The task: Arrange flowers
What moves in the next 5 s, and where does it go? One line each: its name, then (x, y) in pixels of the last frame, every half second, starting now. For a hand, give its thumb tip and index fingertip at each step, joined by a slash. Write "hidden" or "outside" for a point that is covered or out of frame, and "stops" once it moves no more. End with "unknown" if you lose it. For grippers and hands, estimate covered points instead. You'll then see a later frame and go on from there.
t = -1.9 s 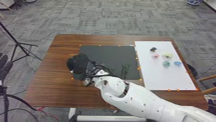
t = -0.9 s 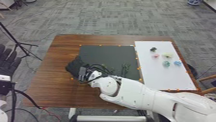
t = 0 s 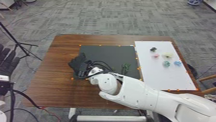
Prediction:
left black-gloved robot hand: (0, 55)/(1, 45) (0, 56)/(1, 47) (0, 61)/(2, 53) (0, 61)/(3, 52) (0, 61)/(3, 52) (0, 60)/(5, 52) (0, 60)/(5, 52) (0, 60)/(4, 52) (0, 59)/(1, 49) (0, 58)/(2, 49) (0, 58)/(3, 49)
right black-gloved robot hand: (78, 73)/(69, 64) (79, 71)/(71, 63) (90, 69)/(88, 61) (91, 81)/(88, 72) (88, 85)/(85, 76) (85, 87)/(83, 77) (86, 86)/(84, 75) (87, 82)/(86, 69) (87, 80)/(86, 66) (86, 80)/(85, 67) (85, 79)/(85, 68)

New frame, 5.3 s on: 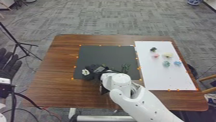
round teal flower: (166, 64) (166, 64) hidden hidden hidden hidden hidden hidden (104, 48) hidden hidden
left black-gloved robot hand: (0, 58)/(3, 49) (0, 54)/(7, 46) (0, 50)/(7, 43) (0, 50)/(6, 43) (0, 51)/(6, 44) (0, 52)/(5, 44) (0, 55)/(2, 46) (0, 57)/(3, 48) (0, 57)/(7, 48) (0, 55)/(13, 46) (0, 54)/(13, 45)
right black-gloved robot hand: (85, 78)/(86, 68) (103, 56)/(107, 47) (131, 50)/(137, 42) (154, 58)/(161, 51) (161, 66)/(167, 59) (164, 67)/(166, 62) (157, 60)/(159, 54) (125, 54)/(124, 49) (100, 55)/(98, 50) (93, 61)/(90, 56) (93, 61)/(89, 56)

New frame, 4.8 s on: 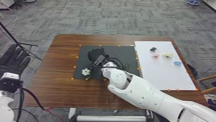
left black-gloved robot hand: (0, 55)/(14, 45) (0, 54)/(12, 45) (0, 54)/(10, 46) (0, 57)/(5, 49) (0, 57)/(6, 48) (0, 57)/(6, 49) stops
right black-gloved robot hand: (92, 61)/(89, 57) (93, 61)/(89, 55) (94, 58)/(91, 49) (105, 57)/(108, 49) (105, 70)/(108, 64) (104, 74)/(107, 66) (103, 75)/(107, 67) (101, 75)/(103, 67) (103, 74)/(105, 66) (100, 74)/(104, 60) (99, 76)/(101, 59)

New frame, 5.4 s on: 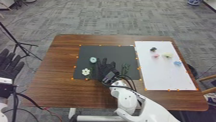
blue flower: (178, 63) (178, 63) (178, 63) hidden hidden (178, 63) (178, 63) hidden hidden hidden (117, 56)
left black-gloved robot hand: (0, 58)/(6, 50) (0, 59)/(6, 51) (0, 60)/(5, 52) (0, 62)/(5, 54) (0, 64)/(4, 55) (0, 64)/(3, 55) (0, 63)/(3, 54) (0, 62)/(4, 54) (0, 63)/(5, 54) (0, 62)/(3, 53) (0, 61)/(2, 51)
right black-gloved robot hand: (99, 77)/(98, 59) (98, 78)/(99, 61) (102, 72)/(104, 54) (127, 63)/(129, 50) (152, 55)/(155, 46) (171, 54)/(175, 46) (177, 61)/(181, 54) (176, 65)/(177, 59) (174, 66)/(175, 60) (152, 62)/(152, 57) (119, 57)/(118, 52)

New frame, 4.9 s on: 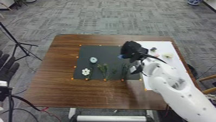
blue flower: (121, 56) (102, 56) (99, 59) (101, 63) (101, 65) stops
left black-gloved robot hand: (0, 61)/(1, 52) (0, 59)/(6, 51) (0, 58)/(6, 50) (0, 59)/(4, 50) (0, 60)/(4, 51) (0, 62)/(4, 54) (0, 65)/(5, 57) stops
right black-gloved robot hand: (123, 57)/(122, 52) (104, 56)/(101, 52) (101, 60)/(98, 55) (101, 63)/(99, 58) (102, 61)/(102, 55) (117, 52)/(118, 45) (143, 45)/(146, 37) (153, 52)/(157, 44) (156, 59)/(157, 52) (156, 62)/(156, 56) (156, 61)/(154, 57)

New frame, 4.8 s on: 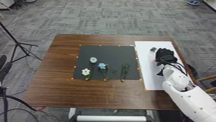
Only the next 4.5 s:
pink flower: (157, 60) (149, 56) (123, 59) (111, 66) (111, 66) (113, 67) stops
right black-gloved robot hand: (157, 63)/(156, 58) (153, 59)/(151, 54) (126, 60)/(124, 56) (114, 67)/(112, 63) (114, 66)/(112, 61) (113, 63)/(112, 58) (131, 53)/(132, 46) (162, 52)/(163, 45) (170, 57)/(171, 48) (170, 61)/(170, 54)

